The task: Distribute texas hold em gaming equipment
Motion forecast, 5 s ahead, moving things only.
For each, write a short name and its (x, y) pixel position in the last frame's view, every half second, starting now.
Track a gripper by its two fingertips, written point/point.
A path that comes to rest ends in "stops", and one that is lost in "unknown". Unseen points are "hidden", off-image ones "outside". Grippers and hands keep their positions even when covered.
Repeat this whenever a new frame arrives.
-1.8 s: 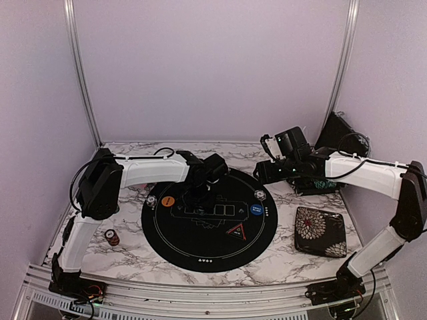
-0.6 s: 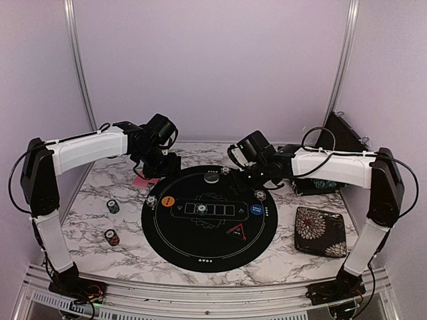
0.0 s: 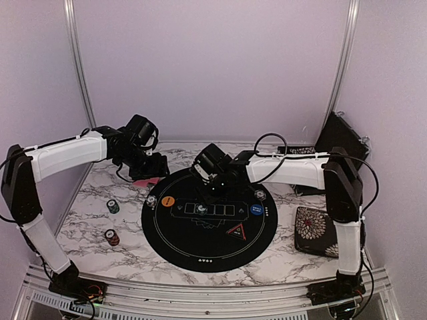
right gripper: (198, 196)/(208, 204) (196, 202)/(206, 210) (194, 207)/(205, 215) (196, 208)/(203, 215) (196, 209)/(203, 215) (198, 209)/(204, 215) (205, 205)/(212, 211) (213, 198)/(220, 204) (221, 192)/(228, 197) (229, 188)/(235, 194) (237, 186)/(244, 191)

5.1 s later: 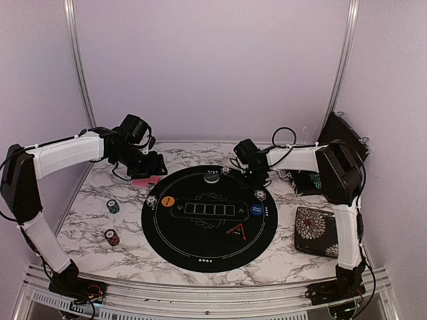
right gripper: (240, 185)/(246, 191) (245, 185)/(252, 191) (249, 185)/(256, 190) (250, 184)/(257, 190) (251, 184)/(258, 189) (252, 183)/(259, 189) (252, 183)/(258, 189) (251, 184)/(258, 189) (251, 185)/(258, 190) (249, 184)/(258, 191) (243, 172)/(251, 182)

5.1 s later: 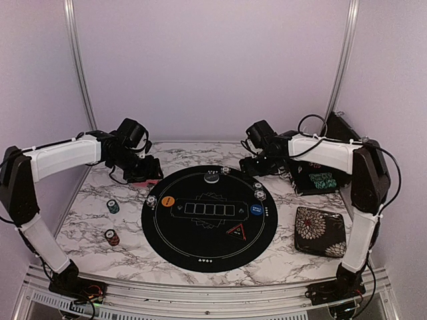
left gripper: (147, 181)/(163, 178) (129, 193)/(145, 190) (114, 201)/(132, 198) (107, 204)/(124, 201) (105, 206)/(122, 202) (103, 207)/(120, 203) (105, 207)/(121, 203) stops
right gripper: (240, 168)/(248, 178) (227, 167)/(234, 178) stops

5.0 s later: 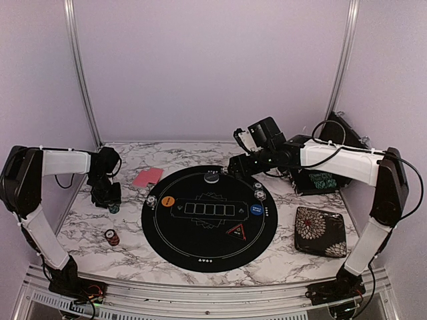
green poker chip stack: (112, 205) (112, 205) (112, 205) (112, 205) (113, 204) (113, 203) (114, 201) (117, 198) (125, 198) (134, 203) (144, 209)
left gripper: (107, 208)/(119, 204) (107, 208)/(119, 204) (107, 208)/(119, 205) (107, 207)/(118, 204) (107, 206)/(119, 202) (107, 205)/(119, 202) (109, 203)/(120, 200) (112, 200)/(123, 197) (119, 200)/(131, 197) (129, 205)/(140, 203) (138, 210)/(150, 208)

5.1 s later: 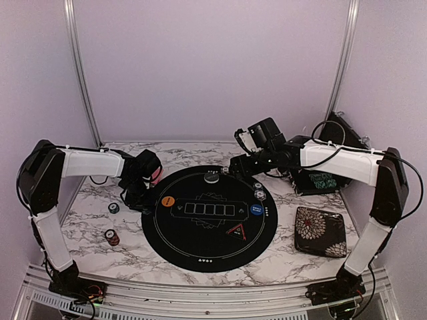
left gripper: (140, 211)/(151, 209) (142, 214)/(154, 212) (143, 214)/(154, 212) (142, 213)/(156, 210) (141, 208)/(157, 205) (133, 203)/(150, 200) (115, 202)/(133, 199) (106, 206)/(124, 202) (105, 209)/(123, 205) (107, 211)/(121, 207) (109, 211)/(120, 207)

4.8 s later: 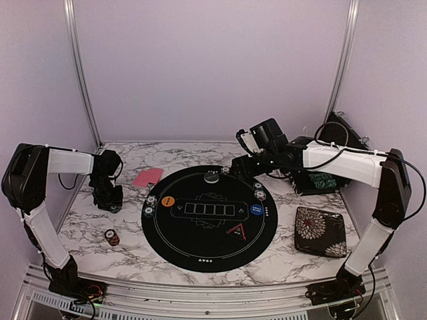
green poker chip stack: (114, 208) (114, 208) (116, 206) (121, 198) (143, 187) (173, 180) (194, 188) (197, 193) stops
left gripper: (109, 211)/(120, 207) (109, 211)/(120, 207) (110, 208)/(122, 205) (115, 200)/(127, 196) (138, 188)/(149, 185) (167, 181)/(179, 179) (189, 188)/(200, 186) (192, 193)/(204, 192) (191, 193)/(205, 192) (187, 186)/(204, 184) (159, 169)/(176, 166)
right gripper: (230, 170)/(238, 181) (230, 170)/(238, 181) (230, 170)/(238, 181) (231, 170)/(238, 181) (235, 172)/(242, 183) (238, 176)/(246, 186) (241, 176)/(248, 187) (241, 176)/(248, 187) (241, 176)/(248, 187) (239, 176)/(247, 187) (215, 180)/(223, 191)

